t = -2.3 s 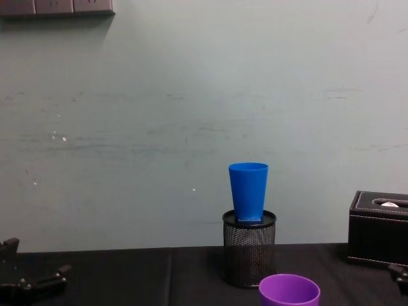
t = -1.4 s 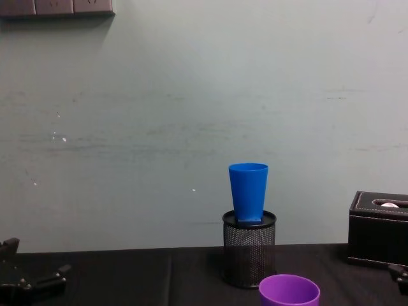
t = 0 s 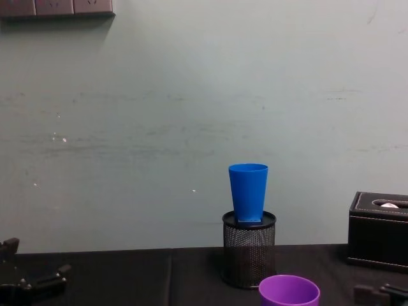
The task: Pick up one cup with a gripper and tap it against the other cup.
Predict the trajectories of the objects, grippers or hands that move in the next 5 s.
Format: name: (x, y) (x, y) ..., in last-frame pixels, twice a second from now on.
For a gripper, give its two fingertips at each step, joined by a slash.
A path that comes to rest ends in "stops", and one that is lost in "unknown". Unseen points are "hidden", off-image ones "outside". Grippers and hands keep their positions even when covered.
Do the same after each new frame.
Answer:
purple plastic cup: (289, 305) (289, 305) (289, 305) (289, 305) (289, 305) (289, 298) (288, 289) (290, 260) (289, 228) (286, 210) (285, 205)
right black gripper: (346, 305)/(357, 294) (315, 305)/(332, 297) (291, 305)/(313, 295) (278, 305)/(300, 294) (270, 305)/(290, 298) (269, 298)/(288, 287) (269, 287)/(287, 271) (269, 252)/(287, 237) (268, 217)/(286, 205) (266, 197)/(284, 186) (264, 192)/(282, 181)

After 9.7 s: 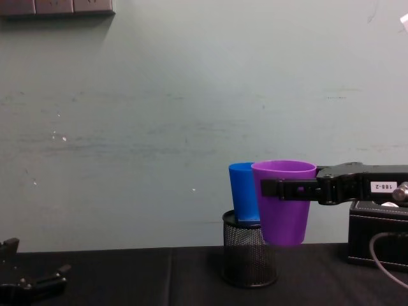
purple plastic cup: (284, 201) (284, 201) (284, 201) (284, 203) (266, 189) (257, 178) (256, 170) (255, 167) (254, 165) (253, 163) (254, 161)
right black gripper: (263, 188)/(281, 178) (263, 188)/(281, 178) (263, 188)/(281, 178) (263, 190)/(281, 181) (247, 177)/(265, 169) (239, 164)/(256, 158) (238, 155)/(254, 151) (238, 153)/(253, 148) (237, 151)/(252, 147) stops

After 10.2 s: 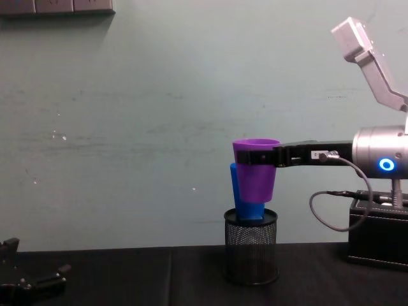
purple plastic cup: (256, 170) (267, 172) (277, 196) (279, 236) (278, 269) (276, 295) (275, 301) (275, 304) (277, 305) stops
right black gripper: (238, 157)/(254, 152) (248, 158)/(265, 152) (258, 181)/(275, 172) (261, 226)/(278, 211) (261, 266)/(277, 248) (260, 298)/(275, 278) (258, 305)/(273, 287) (259, 305)/(273, 292) (258, 305)/(276, 291) (256, 305)/(279, 286) (257, 302)/(281, 277)

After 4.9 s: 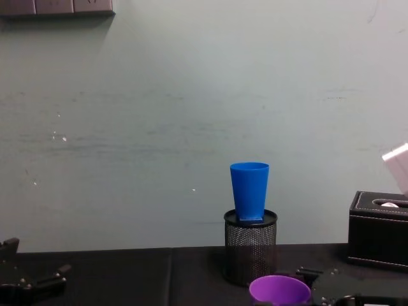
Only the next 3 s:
right black gripper: (254, 305)/(277, 281) (268, 284)/(298, 262) (282, 263)/(320, 244) (296, 241)/(342, 226) (297, 240)/(343, 226) stops

